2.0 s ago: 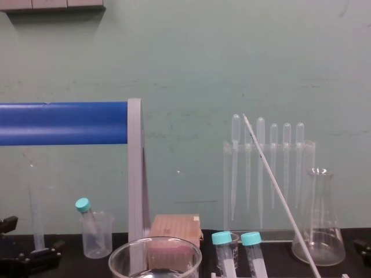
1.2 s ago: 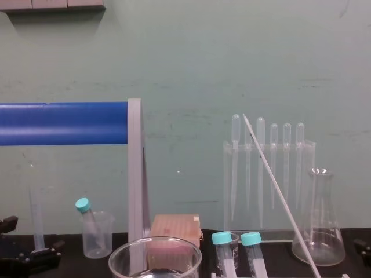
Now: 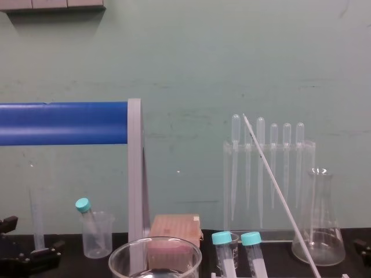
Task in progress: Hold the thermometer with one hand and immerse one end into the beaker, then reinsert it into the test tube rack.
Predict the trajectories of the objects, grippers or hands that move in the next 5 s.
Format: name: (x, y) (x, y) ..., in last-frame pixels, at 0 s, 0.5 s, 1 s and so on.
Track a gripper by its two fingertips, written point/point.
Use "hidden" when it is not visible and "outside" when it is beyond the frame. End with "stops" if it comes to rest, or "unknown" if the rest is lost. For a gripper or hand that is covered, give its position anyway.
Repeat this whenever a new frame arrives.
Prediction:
right gripper: (356, 244)/(370, 223) outside outside outside (292, 114)/(329, 109) (273, 121)/(309, 117) (251, 129)/(287, 125) (240, 142)/(275, 139) (235, 150)/(269, 148) (232, 155)/(266, 153) (230, 159)/(264, 157)

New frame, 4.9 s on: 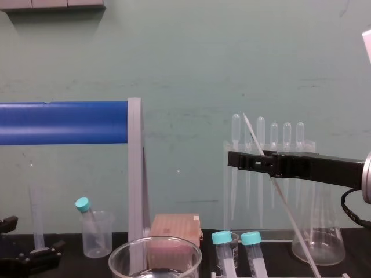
glass thermometer with red bulb: (292, 218) (292, 218) (292, 218) (293, 218) (293, 218) (295, 200) (292, 151) (266, 93) (217, 85) (172, 92) (141, 123)
right gripper: (230, 159)/(264, 157) (230, 158)/(263, 156) (238, 158)/(255, 156) (246, 158)/(250, 157) (247, 156)/(251, 155) (252, 131)/(256, 131) (254, 74)/(259, 75) (237, 13)/(241, 16) (186, 5)/(190, 6) (138, 3)/(142, 4) (102, 27)/(107, 30)

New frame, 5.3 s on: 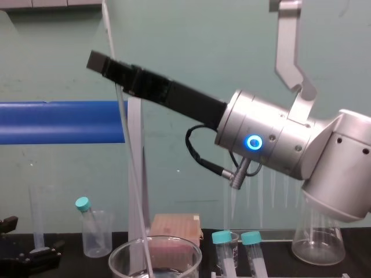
glass thermometer with red bulb: (128, 142) (133, 175) (136, 196) stops
right gripper: (89, 59)/(93, 61) (92, 98)/(96, 98) (92, 125)/(96, 125) stops

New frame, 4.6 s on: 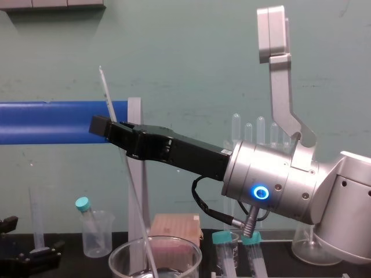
glass thermometer with red bulb: (134, 196) (134, 196) (134, 196) (134, 196) (134, 196) (134, 196) (134, 196) (134, 196) (136, 179) (138, 139) (141, 98)
right gripper: (91, 124)/(95, 124) (91, 124)/(95, 124) (91, 124)/(95, 124) (91, 124)/(95, 124) (91, 124)/(95, 124) (91, 124)/(95, 124) (91, 124)/(95, 124) (91, 124)/(95, 124) (94, 103)/(98, 104) (102, 52)/(106, 53) (109, 0)/(113, 2)

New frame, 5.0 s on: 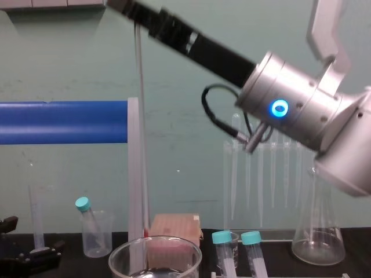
glass thermometer with red bulb: (141, 98) (217, 48) (269, 36) (288, 79) (307, 122) (311, 148) (312, 168) (299, 185) (297, 199) (300, 208) (301, 214)
right gripper: (109, 0)/(113, 2) outside outside outside (281, 57)/(285, 59) (277, 66)/(281, 68) (274, 88)/(278, 89) (260, 110)/(264, 111) (255, 125)/(259, 126) (257, 137)/(261, 137) (257, 143)/(261, 143)

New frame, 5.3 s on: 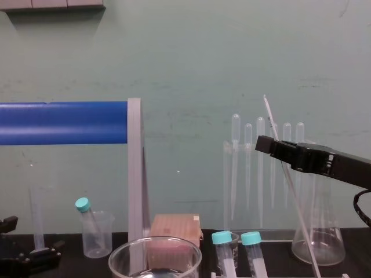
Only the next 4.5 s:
glass thermometer with red bulb: (301, 214) (302, 214) (293, 218) stops
right gripper: (257, 143)/(261, 143) (249, 141)/(264, 141) (244, 142)/(269, 142) (248, 134)/(276, 134) (280, 113)/(316, 110) (325, 160)/(370, 155) (327, 196)/(370, 191) (327, 202)/(370, 196) stops

